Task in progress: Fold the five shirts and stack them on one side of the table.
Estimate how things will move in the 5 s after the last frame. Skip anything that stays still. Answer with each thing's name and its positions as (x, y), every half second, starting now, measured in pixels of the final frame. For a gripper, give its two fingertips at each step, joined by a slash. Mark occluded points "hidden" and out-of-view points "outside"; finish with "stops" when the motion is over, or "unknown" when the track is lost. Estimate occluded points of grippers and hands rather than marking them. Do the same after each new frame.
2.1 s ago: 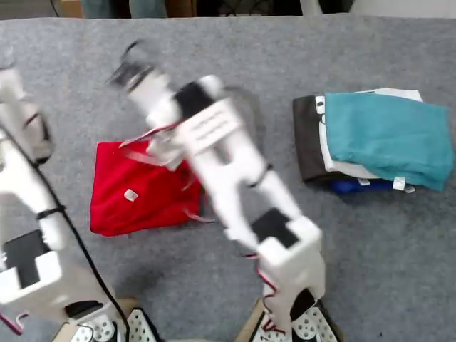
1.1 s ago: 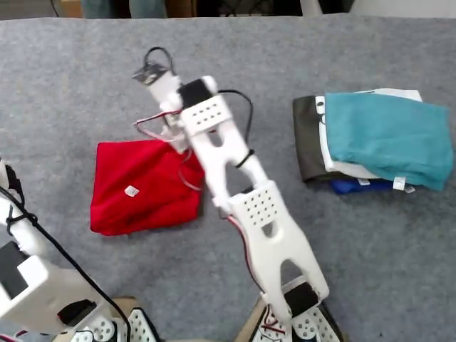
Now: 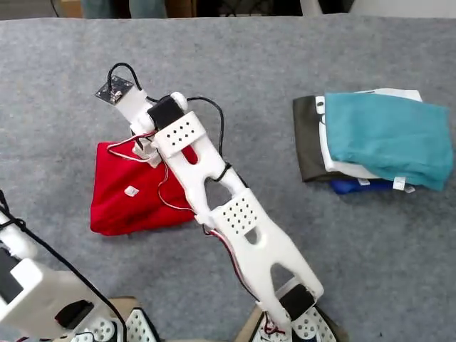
left gripper: (10, 227)/(5, 232) (10, 227)/(5, 232) (10, 227)/(5, 232) (21, 216)/(15, 220) (21, 216)/(15, 220) (21, 216)/(15, 220) (29, 210)/(24, 214) (74, 185)/(68, 187) (74, 176)/(67, 179) (73, 168)/(67, 170) (73, 159)/(66, 161)
right gripper: (165, 164)/(159, 167) (179, 172)/(172, 175) (213, 204)/(206, 209) (201, 169)/(195, 172) (195, 178)/(188, 182) (229, 232)/(221, 234) (198, 201)/(191, 204) (203, 200)/(195, 204) (214, 200)/(206, 204) (225, 200)/(217, 205) (237, 200)/(228, 205)

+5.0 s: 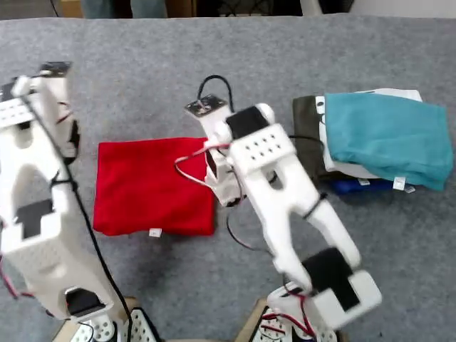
red shirt: (155, 187) (155, 186) (155, 186) (165, 181) (210, 155) (255, 128) (306, 109) (363, 116) (378, 121) (376, 125) (375, 126)
left gripper: (73, 159)/(66, 161) (47, 207)/(40, 210) (52, 222)/(46, 226) (52, 222)/(46, 226) (52, 223)/(46, 226) (53, 223)/(46, 226) (53, 223)/(46, 227) (53, 223)/(46, 227) (53, 223)/(46, 227) (69, 215)/(62, 216) (104, 223)/(96, 222)
right gripper: (237, 200)/(228, 205) (198, 202)/(192, 220) (185, 190)/(181, 213) (192, 191)/(189, 197) (235, 159)/(232, 166) (278, 127)/(276, 134) (332, 104)/(330, 110) (402, 119)/(398, 125) (423, 127)/(418, 135) (432, 125)/(425, 140) (403, 164)/(396, 177)

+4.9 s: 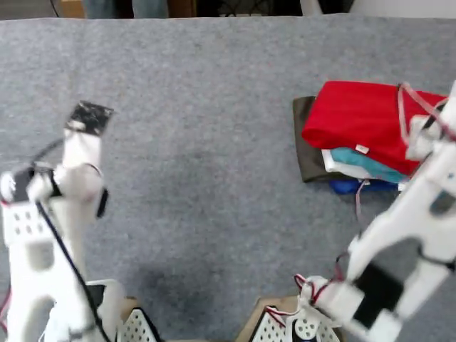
left gripper: (99, 217)/(91, 217) (123, 245)/(114, 244) (122, 257)/(114, 257) (122, 266)/(114, 268) stops
right gripper: (420, 150)/(413, 165) (333, 217)/(327, 226) (314, 235)/(309, 244) (301, 248)/(296, 256) stops

